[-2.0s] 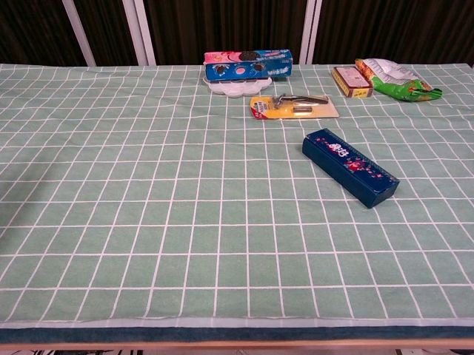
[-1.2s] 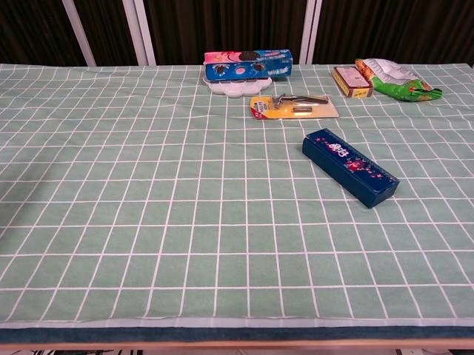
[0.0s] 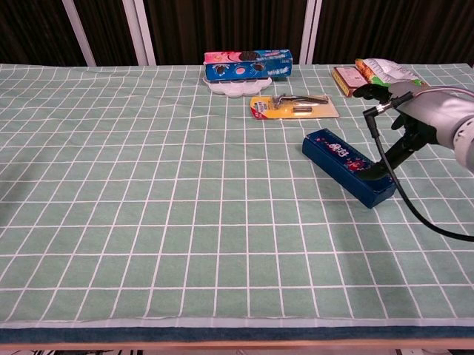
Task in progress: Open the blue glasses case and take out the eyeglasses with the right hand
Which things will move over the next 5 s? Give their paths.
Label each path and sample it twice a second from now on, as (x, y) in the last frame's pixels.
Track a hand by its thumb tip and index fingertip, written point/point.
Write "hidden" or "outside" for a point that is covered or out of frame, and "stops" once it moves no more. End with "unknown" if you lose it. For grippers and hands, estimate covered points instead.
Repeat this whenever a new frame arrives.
blue glasses case: (350, 168) (350, 168) (353, 163) (357, 162) (358, 161) (358, 161) (357, 161) (356, 160) (358, 160) (361, 160) (364, 160)
right robot hand: (358, 175)/(353, 94) (344, 189)/(341, 113) (369, 179)/(367, 107) (391, 172)/(386, 102) (372, 167)/(366, 112) (353, 162)/(346, 119) (338, 163)/(331, 129) (331, 162)/(324, 135) (332, 163)/(325, 137) (335, 164)/(327, 138) (340, 161)/(331, 135)

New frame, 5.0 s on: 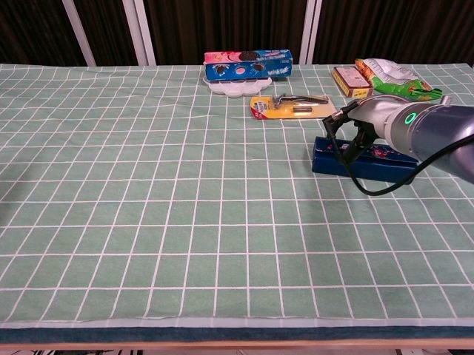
blue glasses case: (364, 160) (379, 159) (388, 157) (387, 151) (387, 154) (387, 155) (385, 154) (377, 155) (371, 164) (381, 171) (387, 173)
thin-framed eyeglasses: hidden hidden hidden hidden hidden hidden hidden hidden (390, 169) (405, 171) (411, 172)
right robot hand: (340, 161)/(331, 135) (354, 155)/(343, 133) (366, 150)/(355, 124) (366, 141)/(359, 97) (347, 133)/(344, 94) (358, 163)/(351, 126) (350, 181)/(354, 147) (352, 187)/(354, 153) (384, 197)/(378, 169) (423, 196)/(412, 167) (428, 178)/(422, 139)

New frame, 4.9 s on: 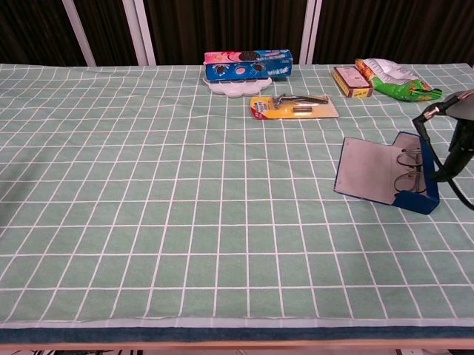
blue glasses case: (387, 173) (387, 173) (399, 178) (411, 182) (416, 183) (416, 183) (416, 183) (416, 183) (413, 188) (421, 203) (425, 212)
thin-framed eyeglasses: (411, 172) (411, 172) (418, 174) (427, 173) (432, 172) (432, 172) (432, 172) (432, 172) (429, 175) (418, 183) (412, 188)
right robot hand: (431, 177)/(424, 137) (417, 185)/(416, 146) (435, 192)/(439, 155) outside outside (459, 133)/(454, 104) (455, 133)/(448, 114) (444, 145)/(435, 138) (424, 157)/(416, 148) (395, 177)/(386, 163) (381, 184)/(373, 167)

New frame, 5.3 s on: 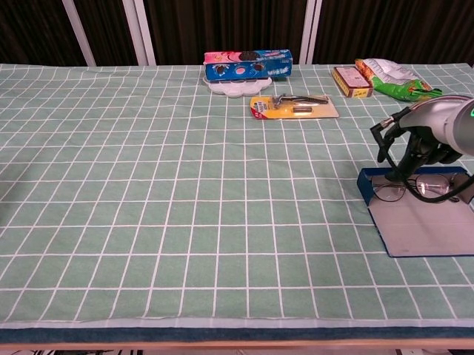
blue glasses case: (425, 212) (429, 214) (430, 214) (430, 214) (430, 214) (428, 215) (420, 210) (396, 190) (373, 172) (361, 159) (358, 150)
thin-framed eyeglasses: (412, 188) (415, 191) (416, 191) (416, 191) (416, 191) (415, 192) (409, 187) (389, 168) (371, 152) (364, 143) (369, 156)
right robot hand: (387, 177)/(380, 160) (400, 178)/(395, 166) (409, 178)/(406, 167) (412, 178)/(409, 167) (411, 179)/(409, 168) (412, 180)/(412, 171) (407, 174)/(407, 165) (387, 157)/(386, 147) (369, 143)/(367, 133) (361, 135)/(359, 126) (360, 128)/(357, 119)

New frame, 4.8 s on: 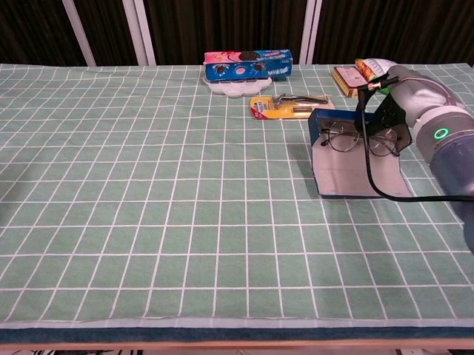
thin-framed eyeglasses: (362, 139) (379, 180) (381, 186) (383, 189) (384, 189) (384, 189) (384, 189) (384, 189) (385, 189) (391, 185) (385, 176)
right robot hand: (360, 131)/(358, 121) (359, 124)/(355, 115) (359, 128)/(356, 112) (357, 133)/(359, 101) (393, 167)/(391, 140) (393, 175)/(390, 154) (387, 183)/(385, 167) (387, 189)/(386, 178) (389, 191)/(388, 182) (395, 189)/(390, 182) (389, 181)/(383, 175)

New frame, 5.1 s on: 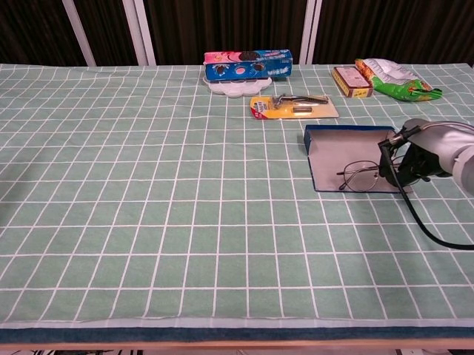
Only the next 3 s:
thin-framed eyeglasses: (383, 174) (335, 178) (283, 183) (272, 195) (273, 200) stops
right robot hand: (387, 179)/(381, 173) (340, 185)/(334, 178) (287, 192)/(282, 184) (274, 206)/(272, 188) (289, 196)/(289, 156) (314, 172)/(312, 129) outside

